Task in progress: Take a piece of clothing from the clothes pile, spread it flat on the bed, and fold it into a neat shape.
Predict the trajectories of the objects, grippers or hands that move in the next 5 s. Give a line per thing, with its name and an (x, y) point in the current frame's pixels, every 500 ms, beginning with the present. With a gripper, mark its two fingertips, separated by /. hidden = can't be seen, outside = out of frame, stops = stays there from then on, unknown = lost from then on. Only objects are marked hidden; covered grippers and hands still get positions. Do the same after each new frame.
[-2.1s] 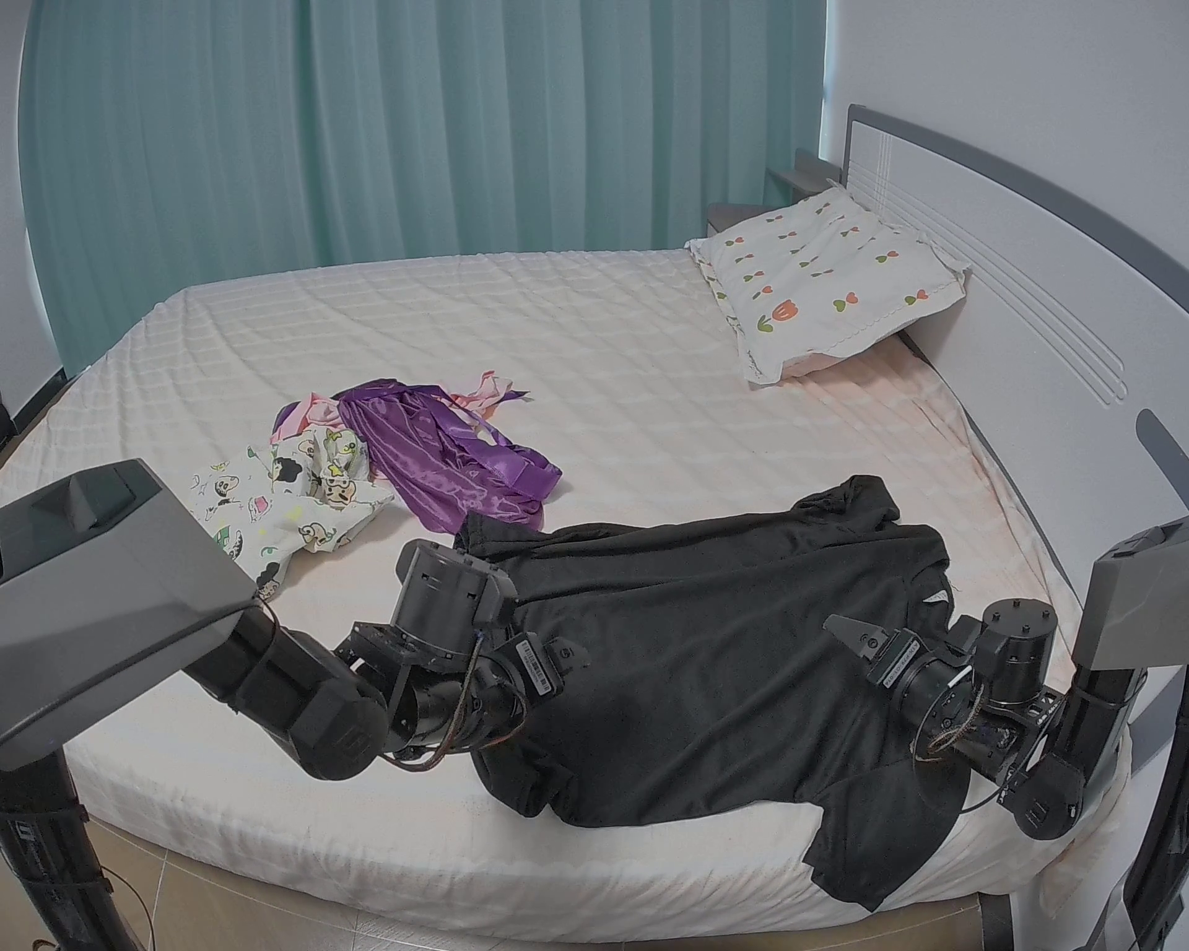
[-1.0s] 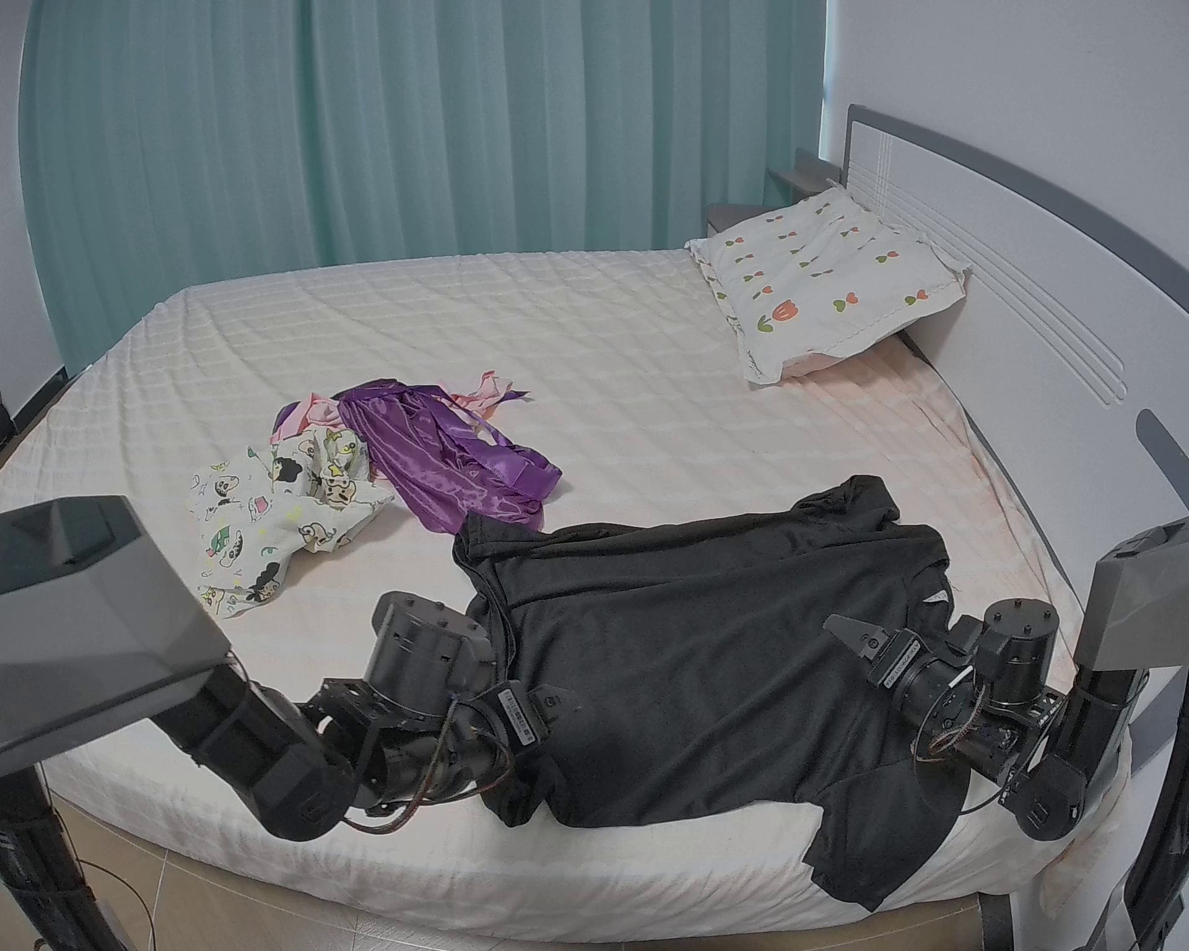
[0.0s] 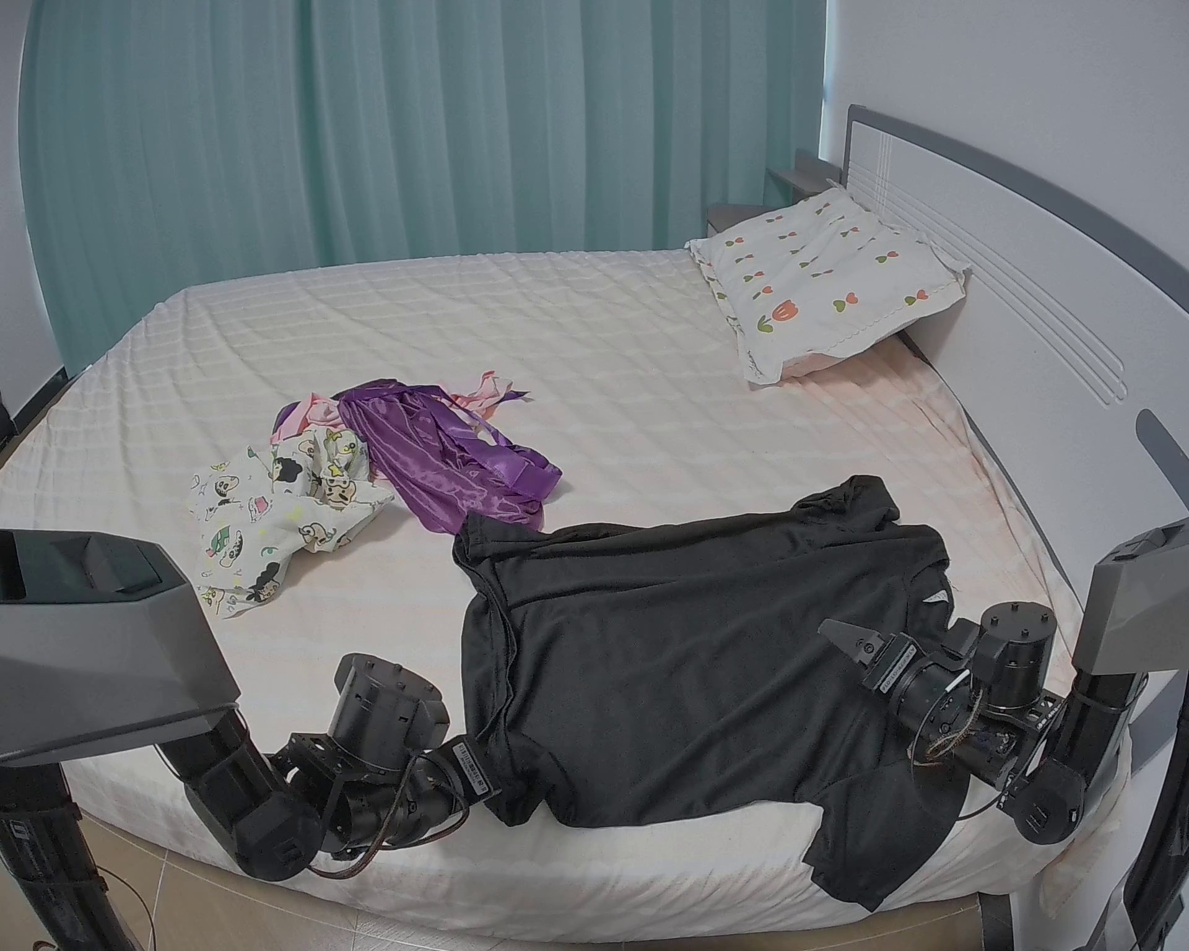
black T-shirt: (719, 671) (705, 675) (695, 679) (690, 681) (687, 682) (687, 682) (690, 699) (694, 728) stops
robot's left gripper: (484, 777)/(489, 775) (412, 789)/(416, 786) (377, 796)/(381, 794) (332, 824)/(403, 784) (364, 700)/(430, 643) (397, 649)/(454, 584) (397, 640)/(452, 575) (417, 623)/(474, 560) (457, 619)/(515, 561) (475, 602)/(493, 584) (455, 558)/(458, 555)

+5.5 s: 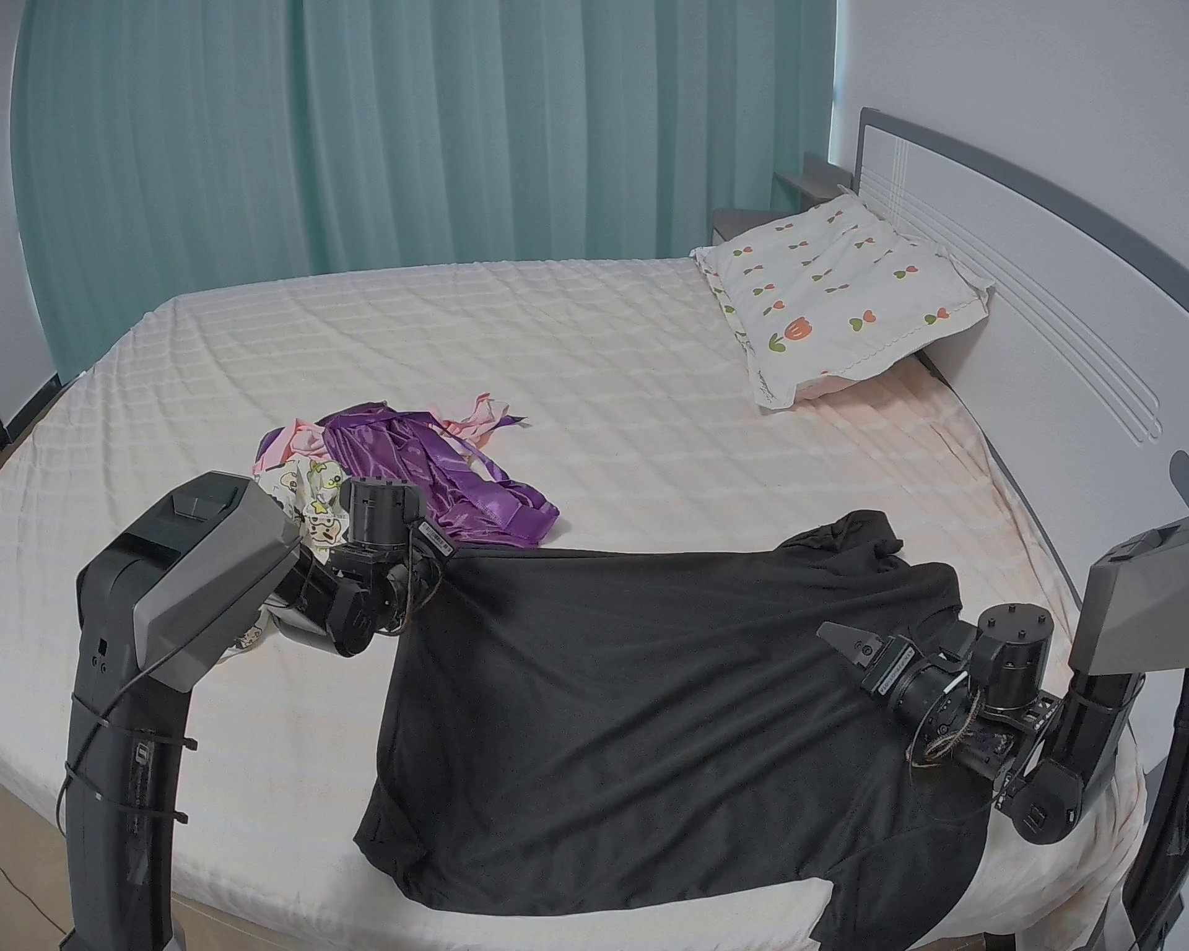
black T-shirt: (686, 732) (674, 728) (674, 728) (676, 714) (679, 689) (681, 650) (682, 627) stops
robot's left gripper: (425, 553)/(428, 550) (399, 546)/(402, 543) (375, 579)/(421, 527) (350, 585)/(401, 523) (352, 702)/(410, 637) (362, 769)/(427, 712) (392, 740)/(459, 685) (342, 773)/(415, 730) (280, 787)/(353, 747) (334, 760)/(396, 707) (369, 763)/(429, 714)
robot's right gripper: (826, 627)/(871, 675) (825, 628)/(871, 675) (826, 628)/(872, 675) (834, 627)/(881, 673) (877, 664)/(922, 713) (888, 681)/(935, 731) (887, 679)/(934, 728) (888, 675)/(935, 726) (888, 674)/(935, 725) (893, 665)/(938, 718) (909, 660)/(951, 714)

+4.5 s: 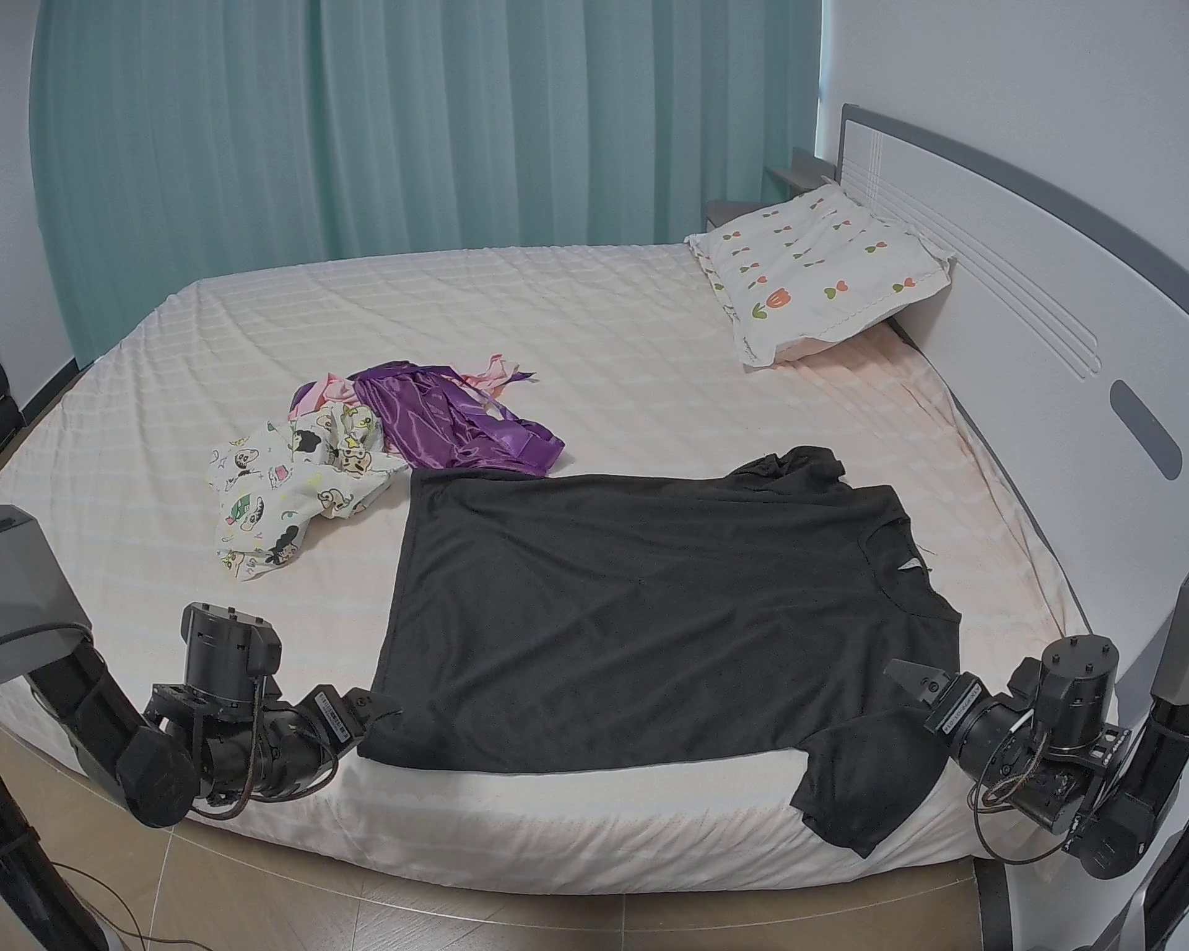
robot's left gripper: (334, 760)/(396, 707) (369, 763)/(429, 714) (392, 729)/(395, 726) (373, 715)/(376, 712) (372, 714)/(375, 710) (369, 714)/(371, 711) (370, 715)/(372, 711) (372, 716)/(375, 712) stops
robot's right gripper: (893, 665)/(938, 718) (909, 660)/(951, 714) (922, 678)/(964, 729) (914, 688)/(958, 733) (939, 679)/(942, 682) (930, 637)/(933, 639) (920, 620)/(964, 654) (921, 699)/(962, 741) (874, 759)/(924, 794) (879, 780)/(903, 795) (904, 816)/(907, 817)

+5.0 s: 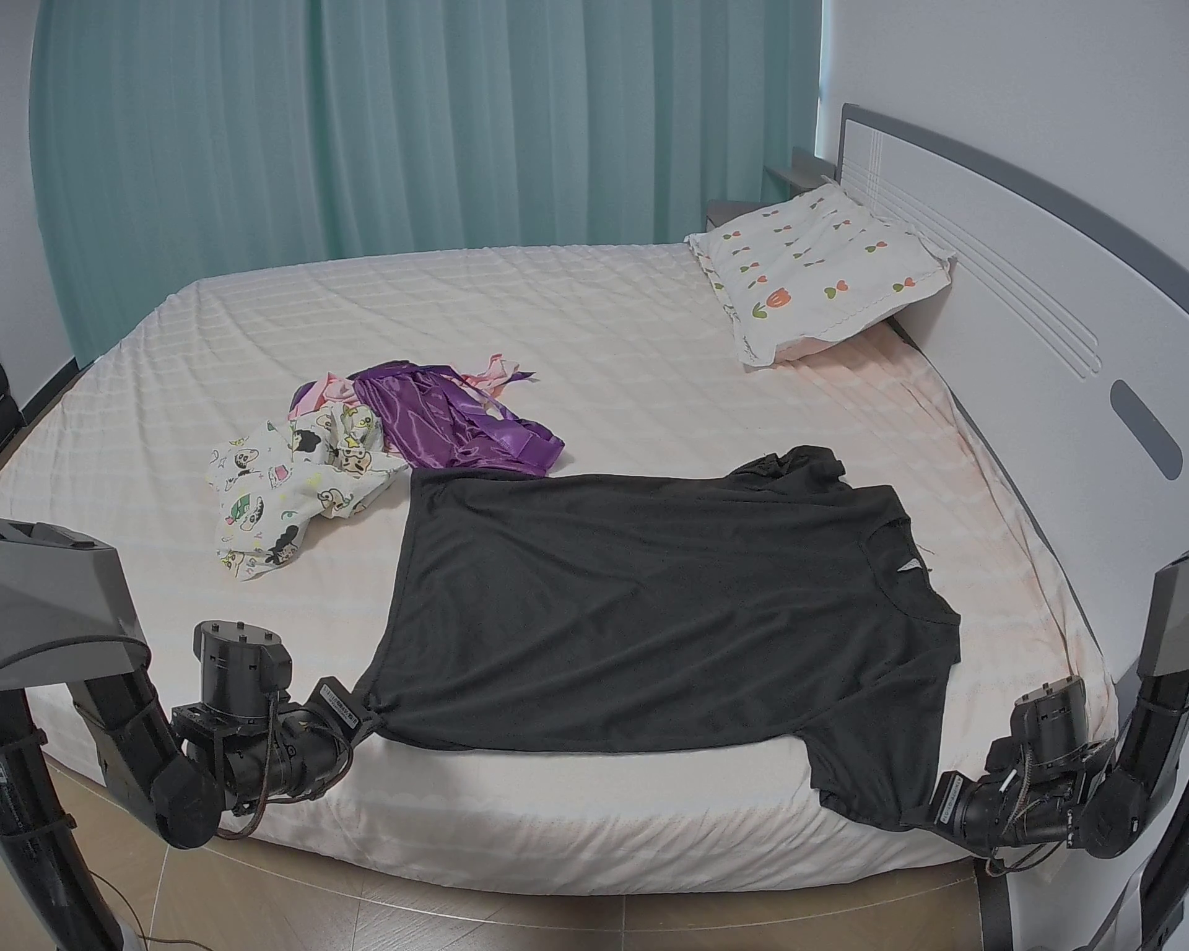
black T-shirt: (674, 617) (674, 624) (673, 635) (675, 645) (677, 642) (676, 619) (672, 602) (670, 595) (667, 597) (662, 607) (659, 616)
robot's left gripper: (377, 723)/(380, 719) (367, 728)/(369, 724) (355, 750)/(358, 747) (367, 785)/(370, 782) (366, 781)/(370, 778) (360, 683)/(363, 680) (343, 661)/(346, 657) (342, 698)/(344, 694) (345, 735)/(349, 731) (346, 760)/(350, 757) (337, 776)/(341, 773)
robot's right gripper: (904, 816)/(907, 817) (909, 853)/(913, 853) (897, 872)/(902, 872) (924, 881)/(928, 881) (943, 852)/(947, 852) (964, 701)/(967, 703) (967, 614)/(970, 616) (975, 604)/(978, 607) (987, 576)/(989, 579) (998, 609)/(1001, 612) (1008, 629)/(1010, 632)

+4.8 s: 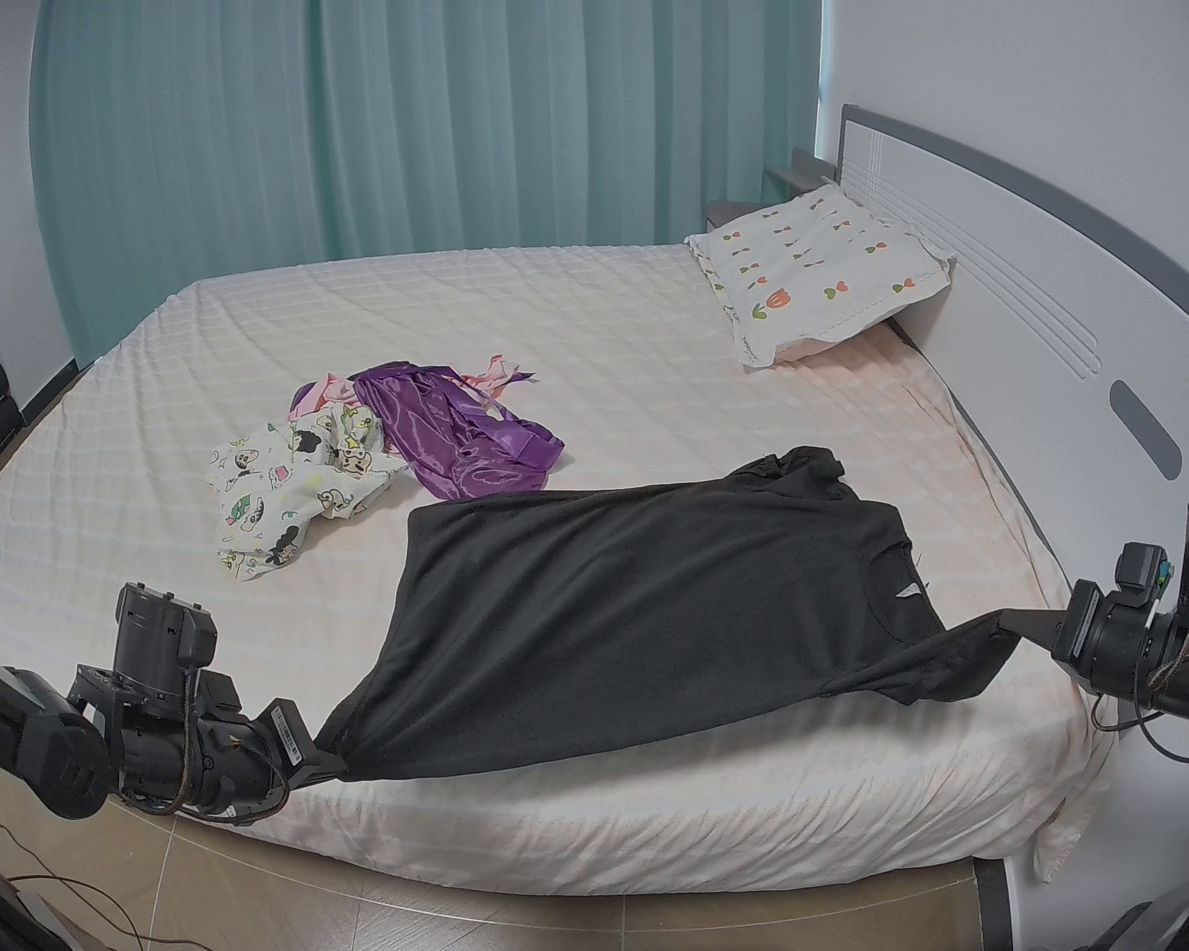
black T-shirt: (660, 615) (658, 617) (671, 592) (674, 585) (676, 591) (671, 602) stops
robot's left gripper: (341, 770)/(345, 767) (334, 766)/(338, 763) (329, 683)/(332, 679) (342, 627)/(346, 623) (358, 651)/(362, 647) (333, 685)/(336, 682) (322, 688)/(326, 684) (347, 644)/(350, 640) (366, 632)/(369, 628) (394, 628)/(397, 624) (376, 648)/(427, 584)
robot's right gripper: (1005, 615)/(1008, 617) (1011, 623)/(1014, 625) (1000, 568)/(1002, 571) (986, 501)/(989, 503) (1010, 537)/(1013, 540) (1013, 611)/(1015, 612) (1011, 627)/(1014, 628) (976, 571)/(979, 572) (937, 529)/(941, 531) (907, 523)/(910, 525) (875, 533)/(919, 579)

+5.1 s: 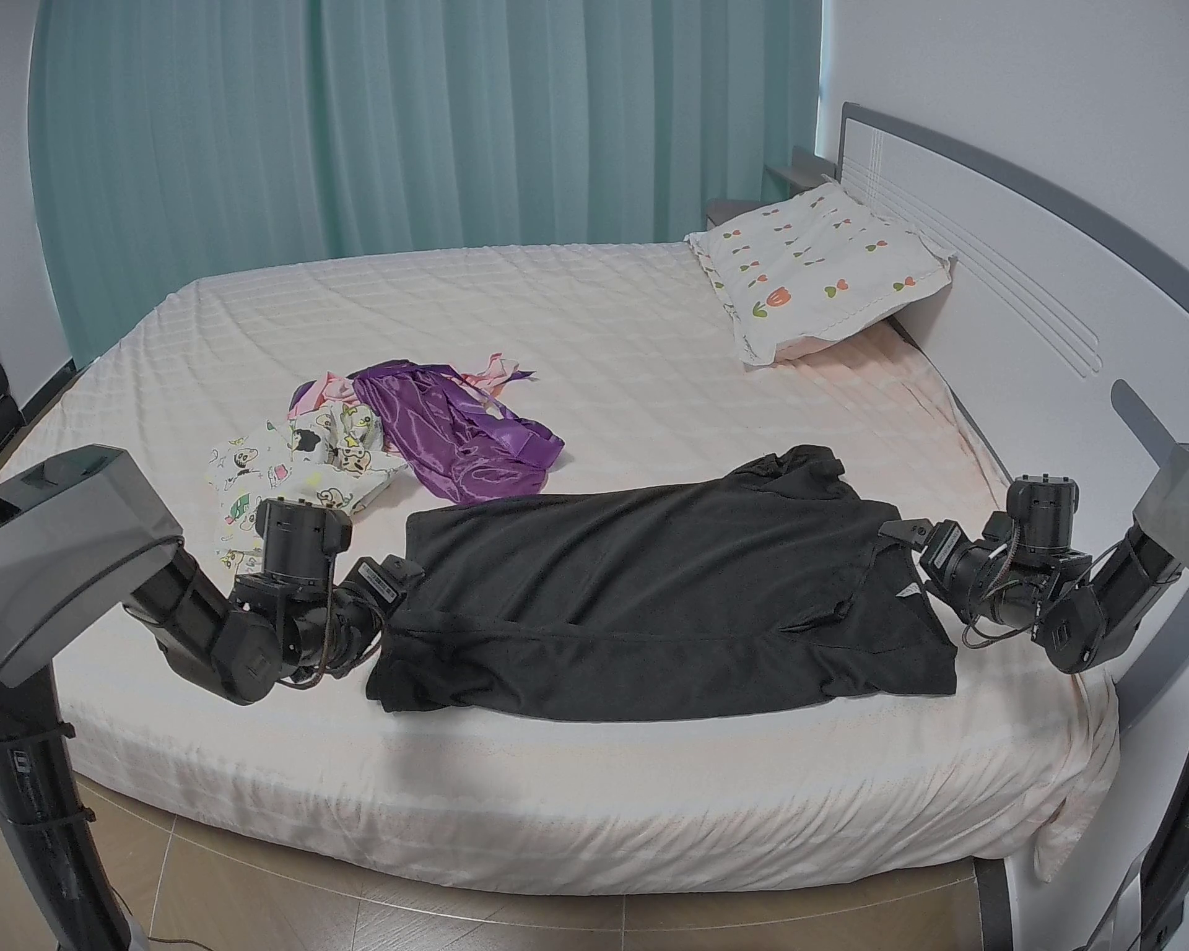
black T-shirt: (671, 600) (672, 623) (674, 646) (675, 663) (676, 675) (676, 685) stops
robot's left gripper: (367, 640)/(418, 574) (324, 644)/(367, 568) (331, 647)/(367, 564) (334, 659)/(370, 578) (334, 662)/(371, 581) (334, 662)/(370, 581) (334, 662)/(369, 580) (334, 663)/(369, 580) (339, 668)/(374, 585) stops
robot's right gripper: (884, 530)/(926, 583) (895, 542)/(922, 615) (899, 549)/(927, 620) (870, 574)/(907, 636) (864, 602)/(900, 651) (898, 639)/(901, 642) (928, 653)/(931, 656) (945, 721)/(955, 731) (919, 708)/(974, 753) (887, 693)/(935, 756) (878, 685)/(923, 750)

